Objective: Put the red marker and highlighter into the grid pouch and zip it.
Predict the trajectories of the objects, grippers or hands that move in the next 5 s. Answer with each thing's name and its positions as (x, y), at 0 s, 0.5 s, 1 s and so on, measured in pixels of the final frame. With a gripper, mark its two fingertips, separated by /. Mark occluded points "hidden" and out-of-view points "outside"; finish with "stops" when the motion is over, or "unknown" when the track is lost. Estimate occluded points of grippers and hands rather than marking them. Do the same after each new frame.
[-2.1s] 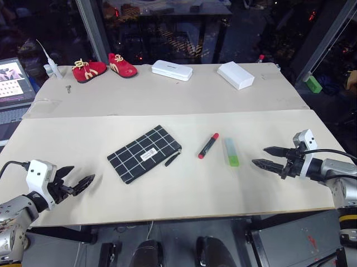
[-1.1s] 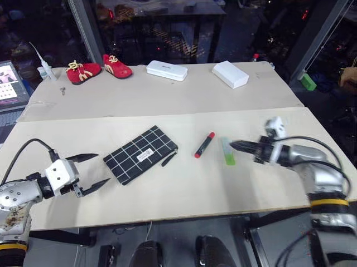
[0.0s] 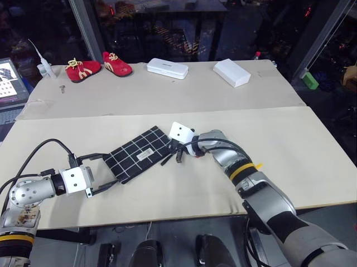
black grid zipper pouch: (142, 155) (144, 154) (144, 154) (146, 152) (150, 148) (154, 144) (155, 142) (153, 141) (155, 141) (157, 143) (158, 142)
left gripper: (110, 155)/(119, 180) (126, 160)/(133, 185) (137, 154)/(142, 176) (143, 162)/(146, 170) (149, 159)/(150, 161) (153, 154)/(154, 156) (154, 148)/(156, 150) (154, 148)/(155, 150) stops
right gripper: (166, 146)/(166, 148) (168, 145)/(168, 147) (169, 145)/(169, 147) (170, 144)/(170, 146) (182, 130)/(177, 136) (193, 119)/(183, 129) (193, 129)/(181, 136) (185, 129)/(176, 135) (177, 135)/(175, 137) (163, 157)/(161, 159) (159, 154)/(156, 161)

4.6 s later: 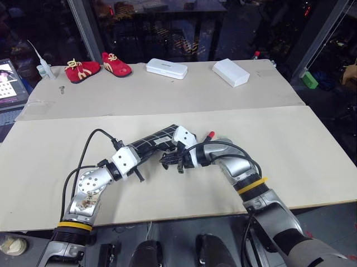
black grid zipper pouch: (157, 143) (159, 142) (160, 142) (162, 143) (162, 144) (164, 145) (166, 147) (168, 148) stops
green highlighter: (228, 151) hidden hidden (230, 151) (230, 151) (226, 142) (217, 126) (215, 141) (205, 146) (199, 150) hidden
left gripper: (156, 147)/(157, 149) (156, 146)/(158, 148) (156, 146)/(158, 148) (158, 147)/(159, 149) (158, 149)/(160, 151) (159, 148)/(161, 150) (160, 148)/(162, 150) (161, 150)/(163, 152) (163, 153)/(165, 156) stops
right gripper: (161, 159)/(159, 161) (159, 153)/(155, 161) (167, 151)/(162, 165) (210, 156)/(202, 169) (234, 149)/(220, 155) (230, 140)/(219, 147) (223, 124)/(215, 133) (217, 138)/(215, 146) (199, 142)/(198, 151) (175, 148)/(174, 157) (184, 141)/(182, 155)

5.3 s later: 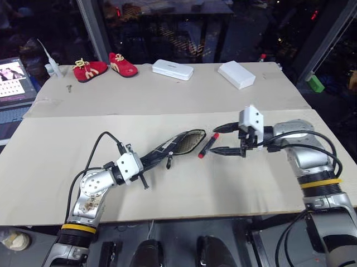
red and black marker: (208, 146) (208, 146) (208, 146) (213, 150) (218, 154) (227, 132) (202, 145) (200, 142) hidden hidden (172, 145)
right gripper: (213, 131)/(210, 150) (209, 133)/(205, 151) (204, 140)/(206, 157) (202, 151)/(203, 158) (202, 154)/(204, 159) (212, 131)/(212, 136) (185, 144)/(185, 149) (175, 147)/(176, 152) (160, 153)/(162, 158) (158, 153)/(160, 158) (164, 146)/(166, 156)

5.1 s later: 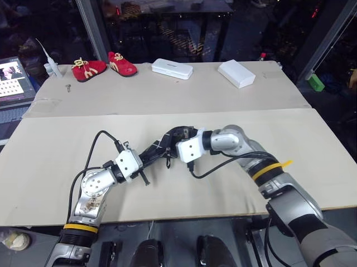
black grid zipper pouch: (165, 146) (173, 146) (175, 148) (176, 148) (169, 150) (169, 150) (169, 149) (169, 149) (170, 149) (173, 150) (178, 150)
red and black marker: (172, 145) (180, 145) hidden hidden (171, 148) (171, 148) hidden hidden hidden hidden hidden
left gripper: (163, 150)/(165, 152) (169, 150)/(170, 152) (168, 151)/(170, 154) (169, 152)/(170, 154) (163, 154)/(165, 156) (164, 154)/(166, 156) (166, 155)/(167, 157) (166, 155)/(168, 157) (167, 155)/(169, 157) (168, 155)/(170, 157) (172, 156)/(173, 158)
right gripper: (165, 145)/(168, 156) (178, 144)/(180, 154) (176, 146)/(178, 151) (189, 142)/(189, 147) (206, 147)/(205, 150) (189, 160)/(184, 169) (171, 154)/(162, 169) (168, 159)/(164, 165) (181, 156)/(180, 158) (216, 143)/(214, 147) (237, 149)/(230, 158)

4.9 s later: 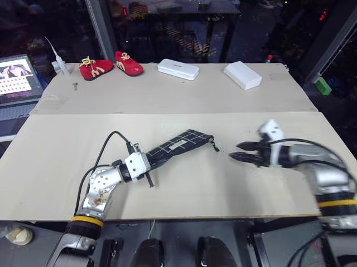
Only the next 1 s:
black grid zipper pouch: (176, 148) (185, 156) (182, 158)
left gripper: (170, 154)/(172, 156) (178, 162)/(178, 165) (153, 147)/(161, 161)
right gripper: (236, 146)/(229, 155) (241, 164)/(234, 174) (244, 160)/(237, 169)

